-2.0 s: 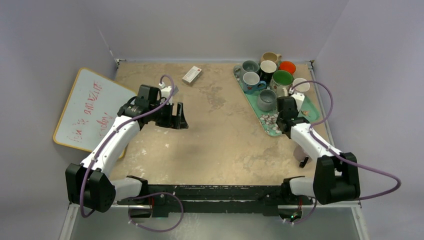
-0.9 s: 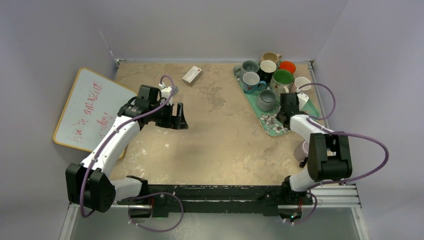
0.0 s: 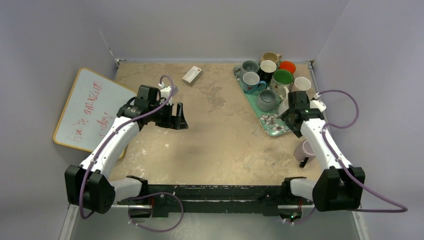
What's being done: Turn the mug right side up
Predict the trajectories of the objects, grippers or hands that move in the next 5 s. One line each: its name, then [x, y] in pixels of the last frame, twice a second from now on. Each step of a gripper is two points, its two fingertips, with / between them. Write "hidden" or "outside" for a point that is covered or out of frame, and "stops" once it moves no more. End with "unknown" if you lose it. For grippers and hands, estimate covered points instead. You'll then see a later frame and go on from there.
purple mug with black handle: [304, 152] [304, 152] [304, 152] [304, 152] [304, 150] [304, 146] [303, 143] [295, 133] [282, 130] [269, 123] [249, 112]
robot's left gripper: [174, 124]/[188, 126] [175, 124]/[188, 127] [174, 124]/[188, 126] [174, 124]/[188, 127] [175, 124]/[188, 127] [175, 124]/[188, 127] [175, 123]/[188, 127] [174, 122]/[188, 126] [175, 122]/[188, 124] [187, 120]/[196, 119] [197, 121]/[200, 116]
robot's right gripper: [287, 120]/[297, 132] [300, 128]/[313, 144] [306, 135]/[317, 152] [301, 142]/[312, 158] [298, 144]/[307, 157] [297, 150]/[300, 154] [296, 149]/[297, 150] [290, 139]/[291, 140] [278, 136]/[279, 137] [266, 133]/[267, 134] [241, 124]/[242, 124]

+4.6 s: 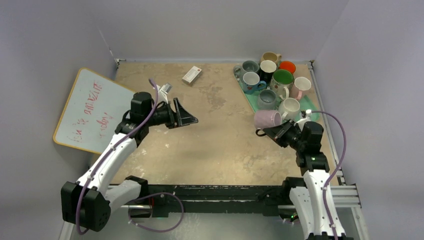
purple mug with black handle: [267, 121] [243, 110] [220, 99] [208, 97] [205, 97] [203, 96] [204, 98] [206, 100] [206, 100] [206, 102] [208, 110]
robot's left gripper: [190, 122]/[197, 120] [197, 122]/[200, 117] [198, 115]/[199, 112] [201, 112]/[201, 109] [204, 110]/[203, 109] [203, 107]/[202, 106] [204, 109]/[203, 108] [201, 109]/[200, 108] [201, 110]/[201, 109] [201, 111]/[201, 110] [199, 121]/[200, 120]
robot's right gripper: [264, 130]/[265, 130] [237, 122]/[238, 122] [216, 110]/[217, 110] [208, 109]/[208, 109] [205, 109]/[205, 110] [202, 109]/[202, 110] [203, 112]/[203, 113] [204, 112]/[204, 113] [204, 113]/[204, 113] [204, 115]/[205, 117] [213, 122]/[221, 124]

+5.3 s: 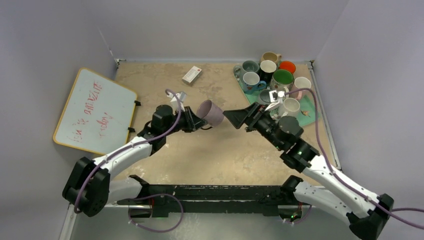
purple mug with black handle: [210, 114] [236, 114] [257, 118] [271, 119] [275, 118] [277, 117] [278, 117] [278, 117] [278, 117] hidden hidden
robot's left gripper: [205, 122]/[207, 122] [229, 122]/[231, 123] [251, 122]/[253, 124] [263, 122]/[265, 124] [266, 122]/[268, 124] [270, 120]/[274, 124] [273, 121]/[276, 124] [260, 111]/[268, 116] [219, 97]/[235, 102] [189, 125]/[206, 131] [185, 128]/[201, 135]
robot's right gripper: [224, 112]/[235, 112] [257, 109]/[270, 109] [275, 112]/[288, 113] [279, 114]/[292, 115] [282, 115]/[295, 117] [285, 116]/[298, 118] [285, 116]/[298, 118] [280, 118]/[293, 119] [249, 121]/[266, 121] [240, 124]/[259, 124] [237, 122]/[255, 123]

